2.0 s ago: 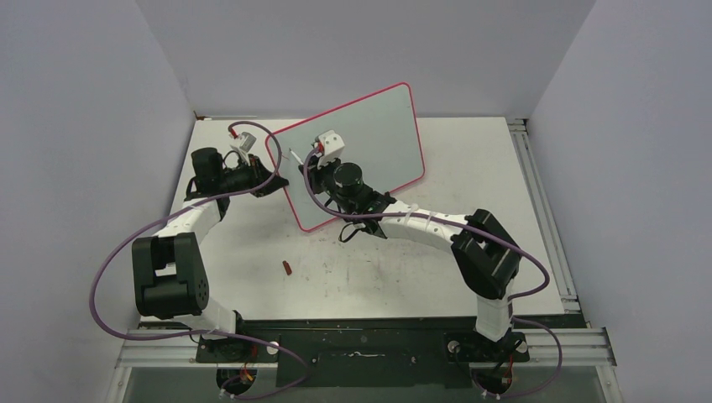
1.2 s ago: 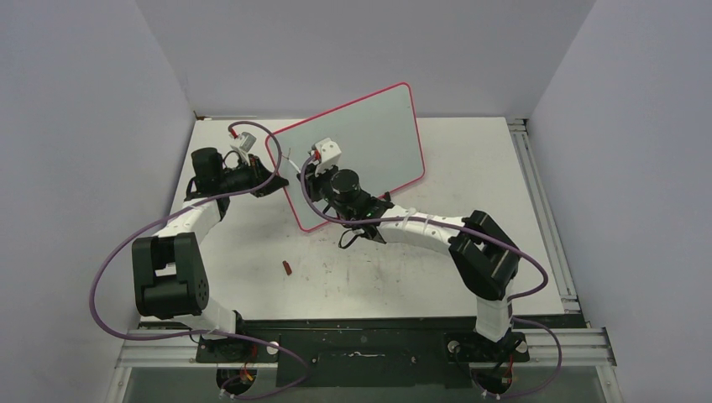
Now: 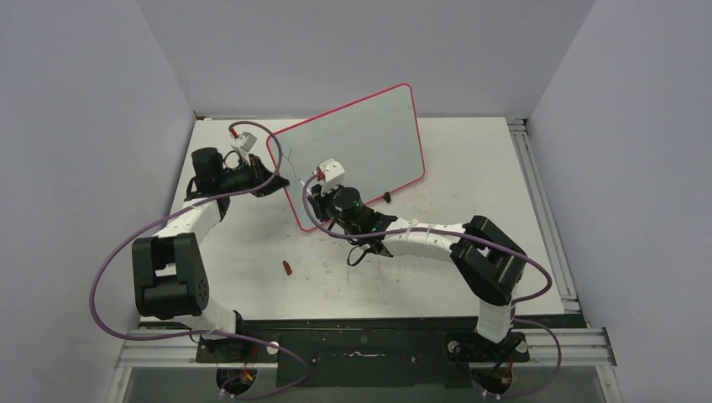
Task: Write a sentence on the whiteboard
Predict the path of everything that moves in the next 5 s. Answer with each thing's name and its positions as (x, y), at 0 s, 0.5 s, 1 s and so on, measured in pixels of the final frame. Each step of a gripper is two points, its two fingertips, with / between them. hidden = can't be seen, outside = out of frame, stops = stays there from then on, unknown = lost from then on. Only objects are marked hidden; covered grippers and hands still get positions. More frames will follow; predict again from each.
white marker pen: (314, 197) (318, 186) (316, 184) (314, 181) (313, 182) (313, 188) (315, 190) (317, 186) stops
robot's right gripper: (310, 196)/(314, 193) (312, 180)/(316, 178) (310, 178)/(314, 176) (307, 177)/(311, 175) (306, 179)/(310, 177) (309, 185)/(313, 183) (312, 187)/(316, 185) (313, 182)/(317, 179) (308, 178)/(313, 176) (308, 180)/(312, 177) (316, 177)/(320, 175)

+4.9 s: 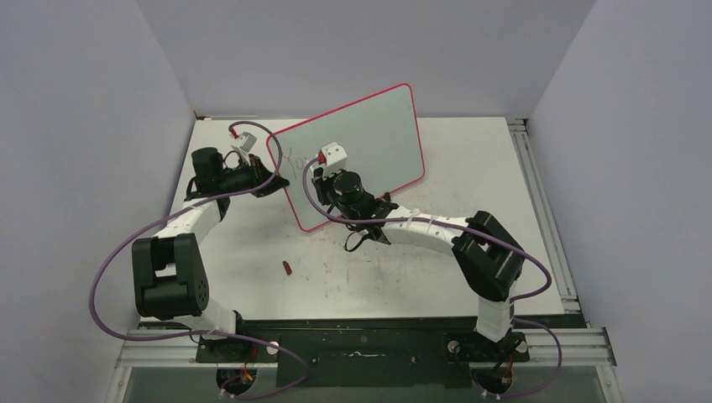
white marker pen: (319, 184) (320, 182) (320, 180) (323, 183) (325, 185) (325, 176) (326, 182) (328, 185) (332, 179) (332, 167) (329, 164)
robot's right gripper: (315, 178)/(319, 176) (317, 176)/(321, 174) (316, 176)/(320, 174) (319, 185)/(324, 183) (322, 186)/(326, 184) (321, 174)/(325, 172) (322, 178)/(326, 176) (326, 185)/(330, 183) (331, 176)/(335, 174) (327, 163)/(331, 161) (327, 164)/(331, 162)

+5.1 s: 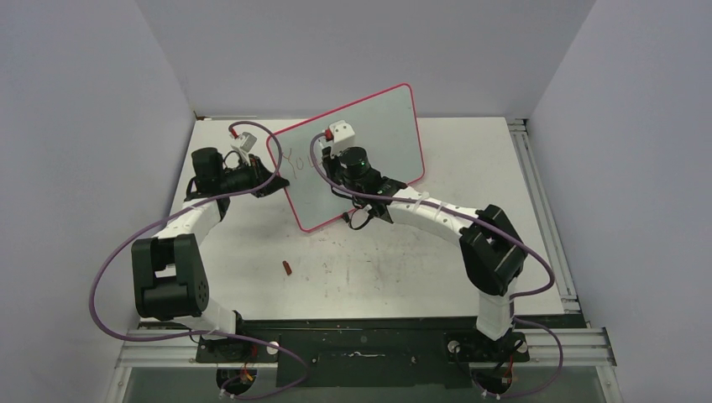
robot's right gripper: (325, 163)/(330, 161) (324, 166)/(328, 164) (327, 173)/(331, 171) (333, 168)/(337, 166) (330, 163)/(334, 161) (329, 167)/(333, 165) (329, 168)/(333, 166) (331, 169)/(335, 167) (336, 179)/(340, 177) (336, 180)/(340, 178) (334, 168)/(339, 167)

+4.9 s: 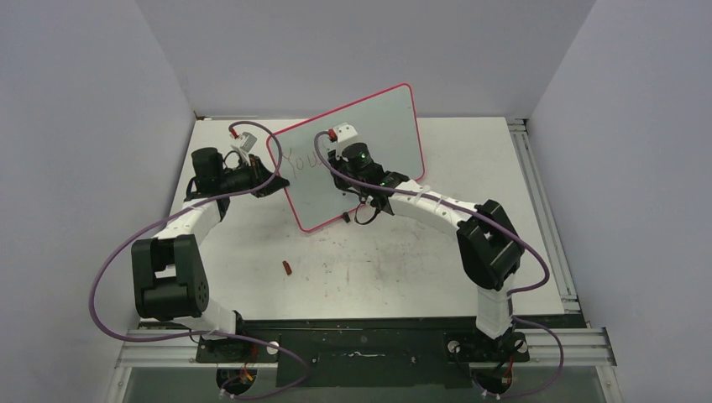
white marker pen: (334, 165) (335, 160) (335, 160) (334, 164) (338, 169) (343, 166) (343, 163) (359, 172) (374, 181) (377, 224) (375, 279)
robot's left gripper: (287, 180)/(288, 181) (287, 180)/(288, 181) (287, 180)/(288, 181) (287, 180)/(288, 181) (287, 180)/(288, 181) (287, 180)/(288, 181) (287, 180)/(288, 181) (284, 179)/(289, 181) (260, 166)/(281, 174) (295, 187)/(321, 217) (345, 250)/(351, 281)
robot's right gripper: (334, 171)/(338, 169) (335, 166)/(339, 164) (334, 168)/(338, 166) (334, 172)/(338, 170) (340, 182)/(344, 180) (343, 175)/(347, 173) (339, 171)/(343, 169) (344, 177)/(348, 175) (365, 174)/(369, 172) (372, 218)/(375, 217) (369, 281)/(371, 279)

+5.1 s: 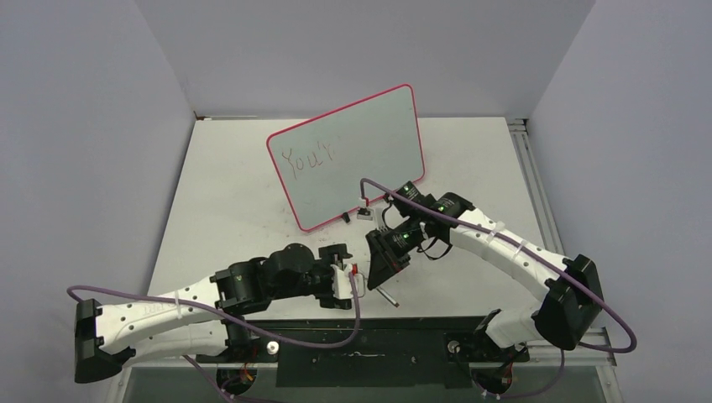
white marker pen: (377, 287) (375, 298) (378, 291) (375, 278) (372, 277) (372, 272) (372, 272) (373, 271) (377, 259) (385, 199) (373, 172)
robot's left gripper: (352, 257)/(355, 288) (365, 278)/(364, 295) (369, 288)/(369, 293) (371, 277)/(372, 282) (363, 279)/(364, 284) (361, 276)/(362, 280) (360, 275)/(361, 279) (359, 276)/(360, 280) (351, 255)/(359, 277) (280, 175)/(307, 187) (259, 170)/(280, 171)
robot's right gripper: (369, 287)/(371, 286) (367, 298)/(369, 297) (371, 292)/(373, 291) (372, 273)/(375, 272) (374, 261)/(382, 256) (376, 268)/(382, 264) (371, 276)/(376, 272) (370, 276)/(372, 274) (374, 265)/(376, 263) (381, 196)/(385, 195) (364, 170)/(368, 169)

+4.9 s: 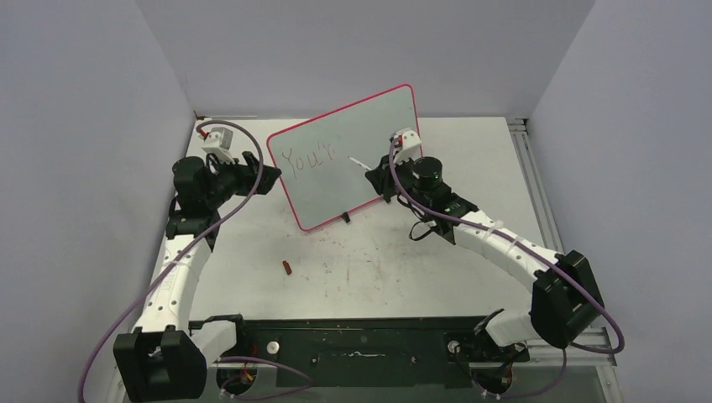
white marker pen: (374, 173) (366, 167) (361, 162) (359, 162) (360, 162) (361, 157) (361, 154) (358, 157) (355, 166) (360, 169) (364, 170)
robot's left gripper: (257, 168)/(279, 169) (268, 175)/(283, 174) (277, 175)/(286, 175) stops
robot's right gripper: (367, 173)/(371, 171) (356, 167)/(359, 166) (355, 163)/(359, 162) (354, 164)/(358, 162) (355, 163)/(359, 161) (357, 160)/(360, 158) (355, 155)/(359, 153) (351, 158)/(355, 157) (352, 169)/(355, 167) (357, 171)/(360, 169) (361, 170)/(365, 168)

